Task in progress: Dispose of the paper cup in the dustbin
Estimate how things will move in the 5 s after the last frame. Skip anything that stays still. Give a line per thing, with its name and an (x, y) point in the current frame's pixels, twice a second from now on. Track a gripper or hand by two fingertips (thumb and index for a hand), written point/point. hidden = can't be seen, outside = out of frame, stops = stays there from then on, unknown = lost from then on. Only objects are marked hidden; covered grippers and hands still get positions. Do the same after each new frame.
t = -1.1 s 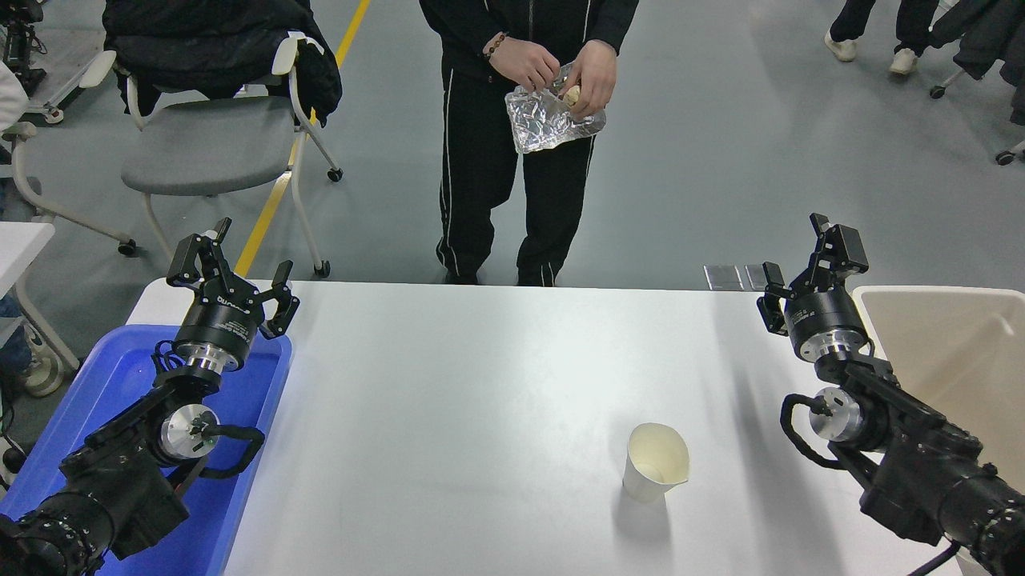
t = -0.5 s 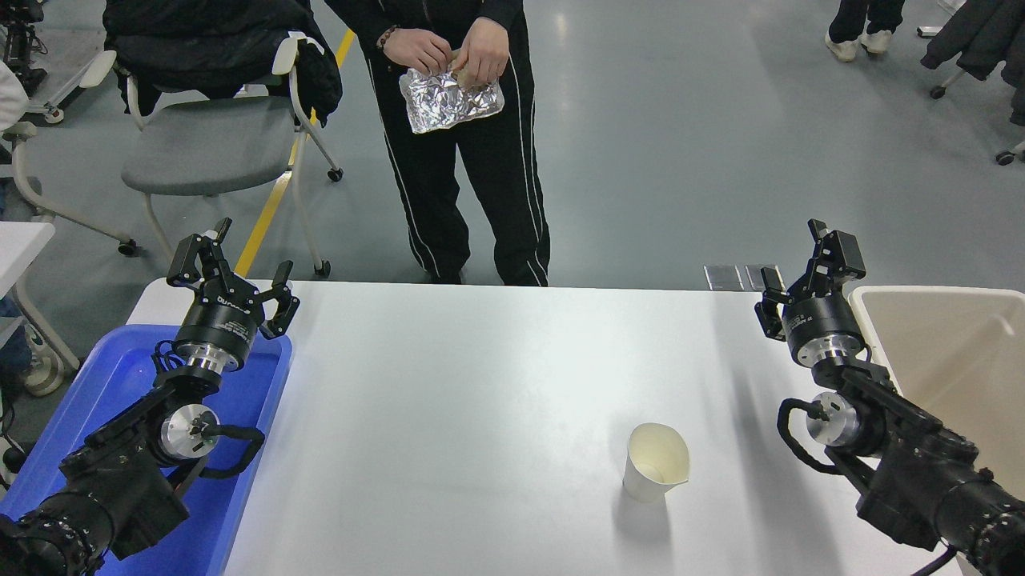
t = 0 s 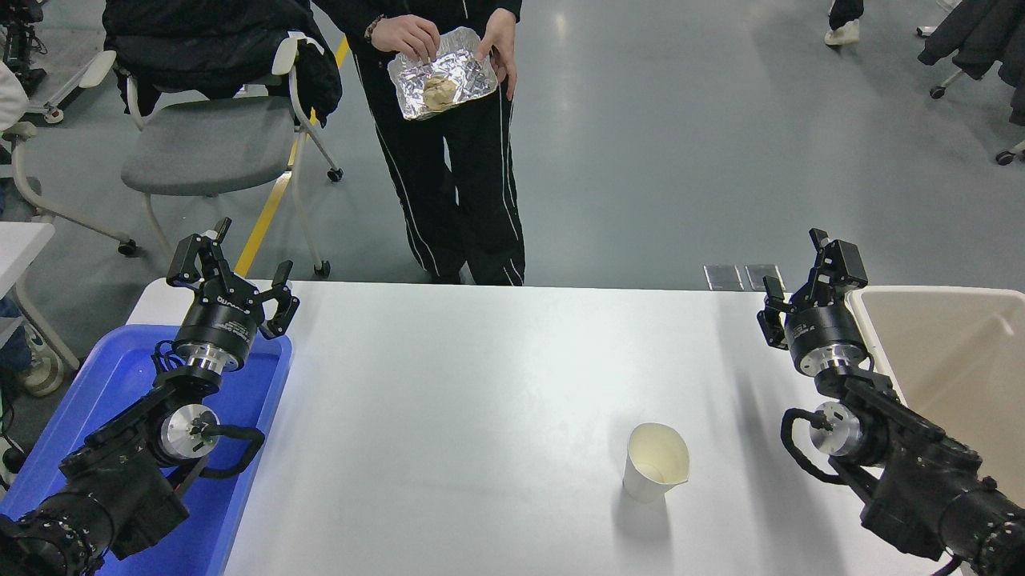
white paper cup: (655, 462) (655, 462) (655, 462) (655, 462) (655, 462) (655, 462) (655, 462) (655, 462) (658, 464) (671, 463) (666, 417)
aluminium foil tray with scraps: (444, 74) (437, 78) (455, 73) (476, 74) (468, 83) (471, 88) (476, 90) (477, 91) (472, 92) (490, 96) (518, 98)
long metal reacher tool: hidden hidden hidden hidden hidden hidden hidden (892, 183) (877, 186) (897, 291) hidden
left hand: (436, 38)/(432, 56) (415, 37)/(409, 54) (412, 58)/(423, 105) (448, 61)/(453, 99) (445, 78)/(444, 115) (450, 86)/(447, 118) (454, 86)/(450, 119) (456, 78)/(450, 120) (451, 83)/(444, 122) (469, 85)/(461, 124) (498, 95)/(490, 130)
right hand: (479, 58)/(498, 83) (479, 73)/(485, 101) (472, 65)/(475, 90) (447, 59)/(452, 77) (432, 66)/(448, 96) (444, 72)/(456, 99) (449, 70)/(460, 97) (455, 70)/(458, 96) (449, 74)/(456, 97) (467, 75)/(475, 101) (513, 81)/(517, 103)
robot's right gripper: (816, 226)/(773, 269) (822, 232)/(779, 275) (827, 217)/(784, 261) (780, 181)/(773, 232) (700, 195)/(734, 231) (661, 307)/(712, 303) (634, 404)/(683, 389) (655, 461)/(703, 447) (664, 467)/(675, 464) (682, 471)/(682, 471) (669, 424)/(669, 424)

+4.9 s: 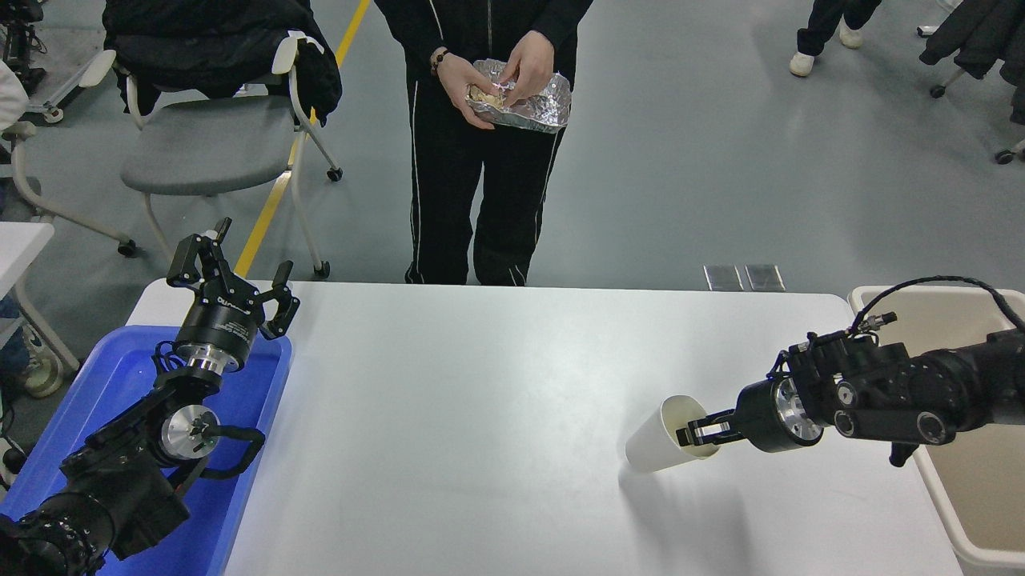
white paper cup: (671, 435) (646, 343) (664, 192) (802, 162) (949, 199) hidden (1020, 395) (989, 420) hidden hidden hidden
aluminium foil tray with scraps: (519, 96) (514, 107) (508, 107) (509, 108) (507, 96) (495, 90) (542, 93) (644, 90) (665, 96) (689, 97) (685, 101)
long metal reacher tool: hidden (924, 275) (905, 272) hidden (881, 245) (863, 105) (921, 270) hidden hidden hidden hidden
left hand: (500, 93)/(492, 128) (492, 104)/(485, 136) (485, 101)/(479, 134) (488, 102)/(479, 136) (484, 89)/(481, 127) (468, 86)/(469, 123) (519, 85)/(516, 122) (618, 74)/(612, 119) (644, 84)/(636, 126) (668, 82)/(662, 126) (667, 91)/(655, 128)
right hand: (503, 78)/(508, 102) (555, 90)/(555, 104) (607, 122)/(625, 143) (566, 96)/(577, 110) (505, 76)/(511, 93) (466, 71)/(474, 102) (541, 77)/(551, 98) (614, 68)/(618, 91) (638, 73)/(647, 103) (666, 78)/(680, 102) (706, 95)/(722, 119)
robot's right gripper: (676, 440)/(676, 440) (648, 354)/(648, 354) (658, 204)/(658, 204) (750, 151)/(750, 151) (997, 216)/(997, 216) outside outside (1000, 435)/(1000, 435) (1000, 396)/outside outside outside

